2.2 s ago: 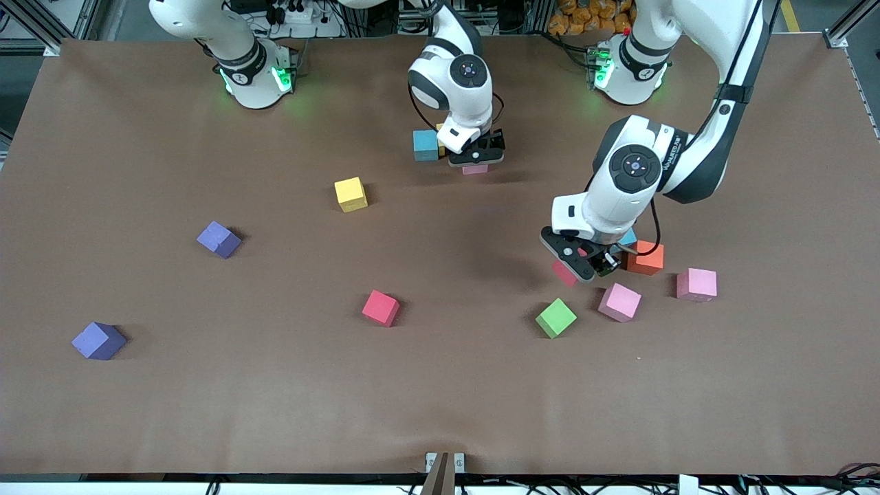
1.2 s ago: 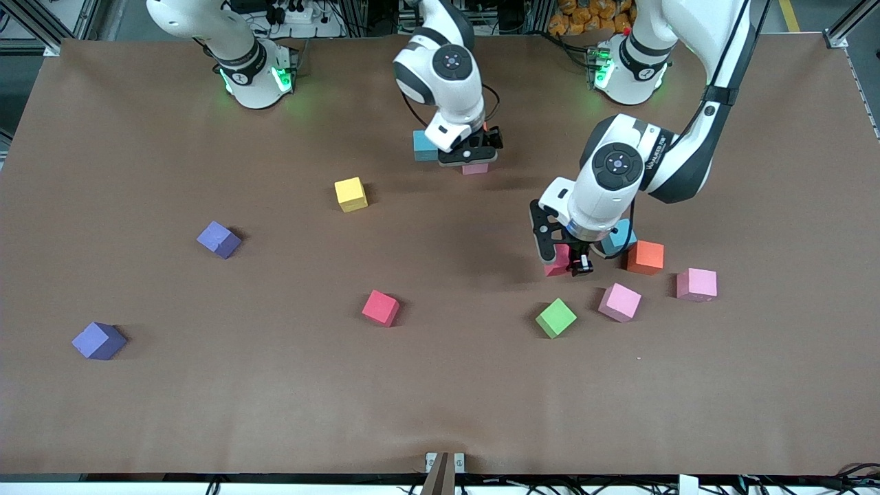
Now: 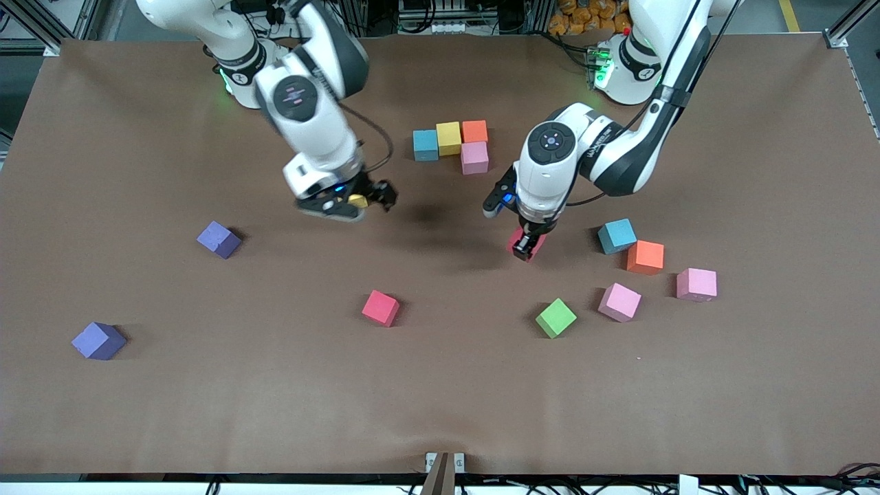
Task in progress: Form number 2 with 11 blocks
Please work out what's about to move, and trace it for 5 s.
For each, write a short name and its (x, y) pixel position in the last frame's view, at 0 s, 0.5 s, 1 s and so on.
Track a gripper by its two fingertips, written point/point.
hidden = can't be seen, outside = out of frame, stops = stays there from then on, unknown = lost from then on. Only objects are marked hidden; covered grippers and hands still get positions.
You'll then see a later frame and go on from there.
red block: (527, 243) (499, 231) (480, 216) (477, 210) (480, 205) (481, 199) (480, 194) (479, 189) (479, 187) stops
robot's left gripper: (538, 237)/(526, 256) (507, 228)/(489, 241) (479, 208)/(460, 217) (487, 208)/(467, 216) (490, 201)/(471, 209) (490, 196)/(469, 203) (490, 193)/(469, 199) (488, 188)/(467, 193) stops
robot's right gripper: (350, 200)/(388, 207) (289, 235)/(323, 251) (256, 261)/(285, 282) (272, 289)/(296, 315) (305, 291)/(329, 317) (316, 295)/(344, 319) (330, 303)/(359, 325) (333, 306)/(363, 328) (303, 295)/(334, 318) stops

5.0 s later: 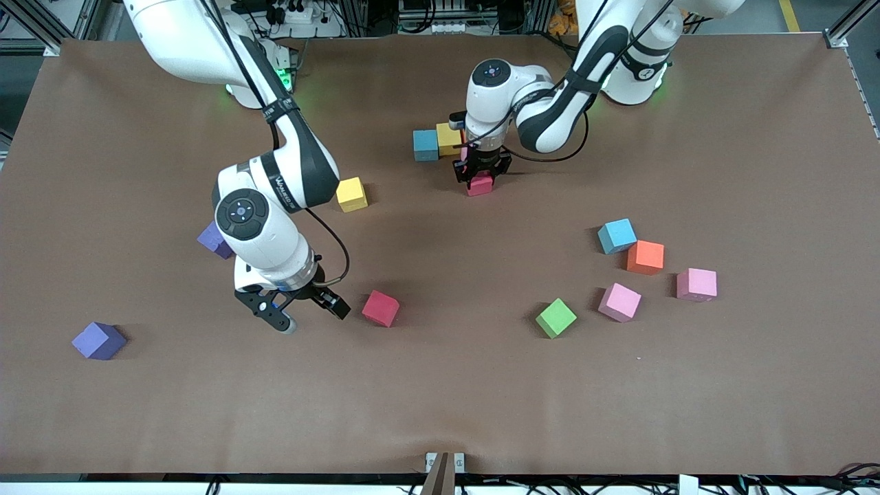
robot's left gripper: (488, 182)/(468, 187) (489, 182)/(469, 186) (494, 178)/(462, 185) (491, 178)/(458, 185) (502, 183)/(468, 193) (548, 206)/(518, 232) (605, 271)/(592, 310) (587, 289)/(604, 330) (557, 298)/(584, 332) (539, 299)/(567, 329) (549, 303)/(576, 332)
robot's right gripper: (309, 292)/(340, 314) (309, 292)/(340, 314) (310, 291)/(341, 314) (318, 295)/(350, 317) (329, 299)/(361, 319) (350, 301)/(383, 319) (357, 303)/(389, 320) (363, 305)/(395, 321) (368, 307)/(391, 319) (368, 308)/(389, 320) (363, 303)/(383, 315)

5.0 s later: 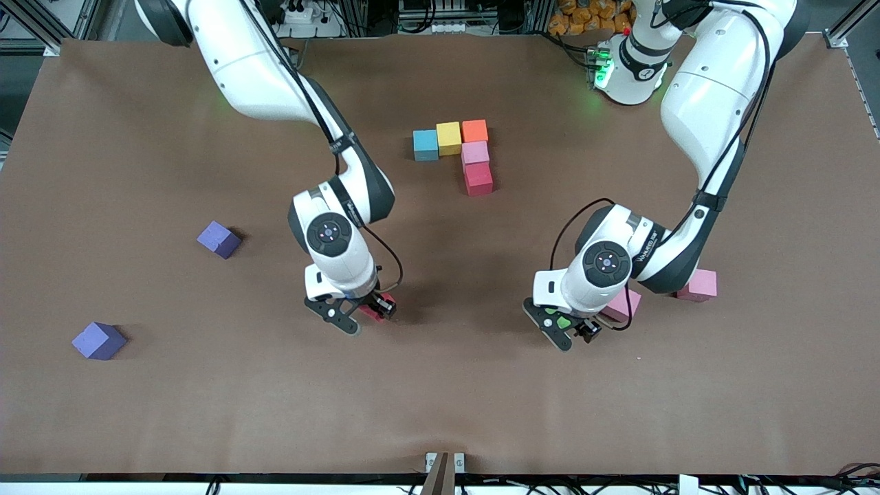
red block: (377, 304) (382, 273) (384, 245) (399, 216) (413, 195) (429, 194) (434, 192) (439, 187) (446, 184) (450, 182) (453, 182)
green block: (555, 318) (555, 318) (555, 318) (555, 318) (555, 318) (558, 319) (565, 322) (566, 321) (573, 318) (572, 311) (566, 303)
robot's left gripper: (549, 303)/(576, 332) (551, 304)/(578, 333) (554, 307)/(581, 337) (551, 306)/(578, 335) (544, 305)/(572, 333) (544, 305)/(572, 332) (550, 306)/(577, 333) (554, 314)/(572, 331) (563, 316)/(582, 334) (552, 301)/(570, 321) (554, 296)/(572, 316)
robot's right gripper: (363, 302)/(383, 315) (371, 273)/(395, 280) (368, 254)/(393, 246) (393, 226)/(410, 209) (412, 200)/(422, 183) (429, 204)/(436, 186) (435, 202)/(440, 184) (441, 196)/(446, 179) (448, 193)/(452, 176) (452, 192)/(456, 175) (455, 190)/(458, 173)

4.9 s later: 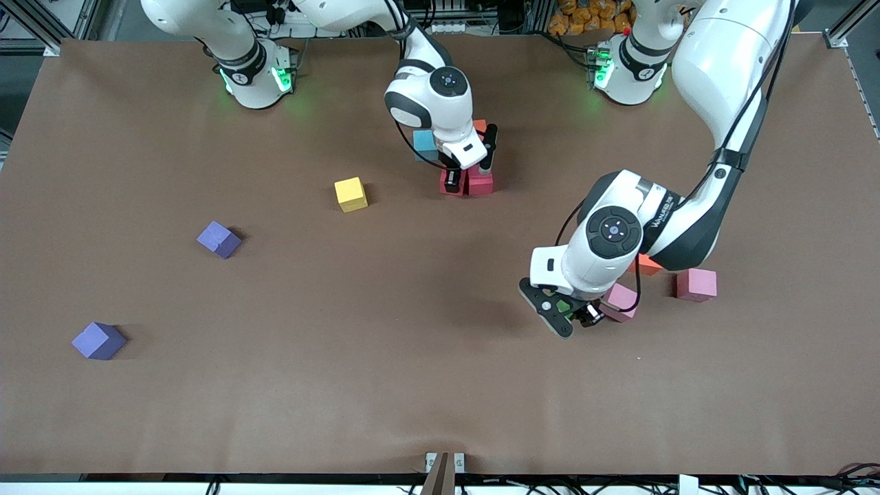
green block: (565, 302) (568, 304) (571, 302) (577, 300) (583, 298) (584, 296) (579, 292) (568, 287) (535, 276) (491, 252) (451, 217)
robot's left gripper: (553, 296)/(572, 316) (556, 296)/(575, 317) (559, 294)/(578, 314) (565, 289)/(585, 309) (571, 290)/(591, 310) (573, 286)/(593, 307) (569, 280)/(589, 301) (561, 275)/(580, 295) (535, 262)/(550, 283) (495, 238)/(506, 260) (451, 201)/(456, 223)
robot's right gripper: (455, 191)/(458, 174) (456, 190)/(458, 173) (457, 191)/(458, 173) (458, 192)/(458, 173) (459, 194)/(459, 173) (459, 198)/(459, 169) (455, 193)/(456, 163) (440, 191)/(444, 160) (367, 185)/(390, 155) (256, 225)/(300, 207) (175, 249)/(222, 250)

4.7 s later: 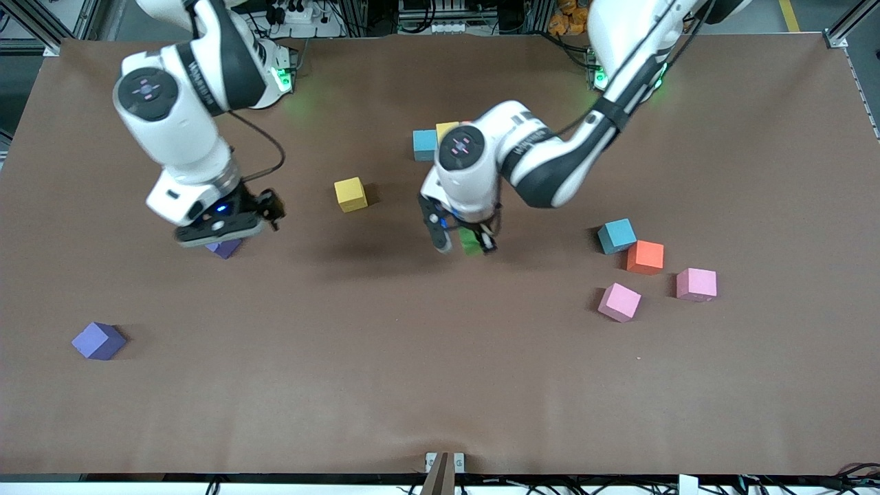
green block: (473, 239) (436, 202) (422, 190) (414, 183) (410, 180) (422, 180) (427, 181) stops
robot's left gripper: (475, 223)/(484, 245) (441, 190)/(444, 211) (423, 176)/(423, 197) (421, 172)/(421, 192) (414, 171)/(415, 190) (427, 170)/(429, 188) (432, 171)/(433, 190) stops
robot's right gripper: (227, 237)/(273, 228) (135, 250)/(179, 257) (113, 245)/(148, 262) (157, 248)/(181, 272) (175, 248)/(200, 270) (184, 243)/(209, 265) (188, 238)/(212, 260) (193, 238)/(218, 259) (198, 237)/(223, 257) (201, 233)/(228, 250) (207, 233)/(228, 246)

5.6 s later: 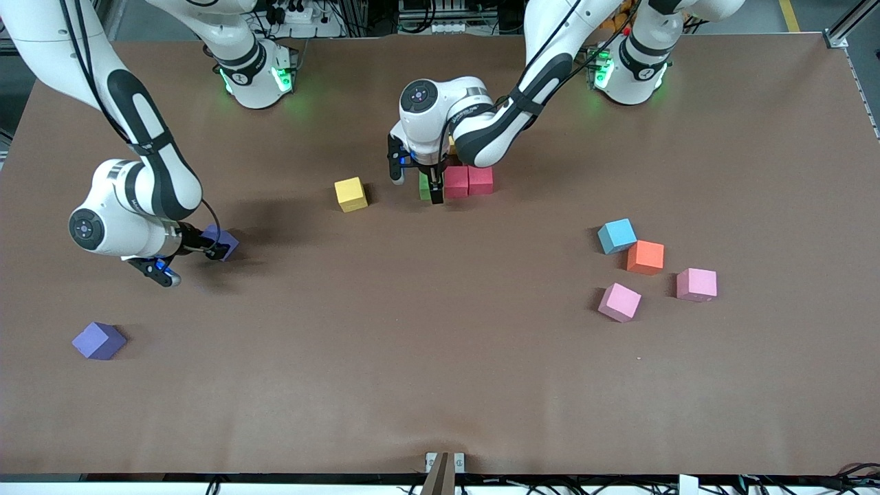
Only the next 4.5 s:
purple block: (217, 243) (213, 250) (224, 250) (259, 246) (303, 240) (341, 240) (375, 244) (403, 243) (417, 235) (430, 224)
robot's left gripper: (434, 169)/(437, 199) (434, 157)/(439, 187) (460, 154)/(475, 186) (574, 222)/(612, 250) (615, 272)/(656, 293) (618, 304)/(657, 322) (605, 310)/(641, 329) (606, 308)/(642, 326) (607, 299)/(642, 317) (614, 291)/(650, 308)
robot's right gripper: (208, 237)/(225, 248) (203, 246)/(222, 256) (214, 248)/(236, 255) (246, 246)/(270, 248) (295, 239)/(319, 241) (338, 231)/(361, 233) (372, 231)/(395, 231) (390, 236)/(413, 235) (403, 229)/(425, 228) (417, 219)/(438, 218)

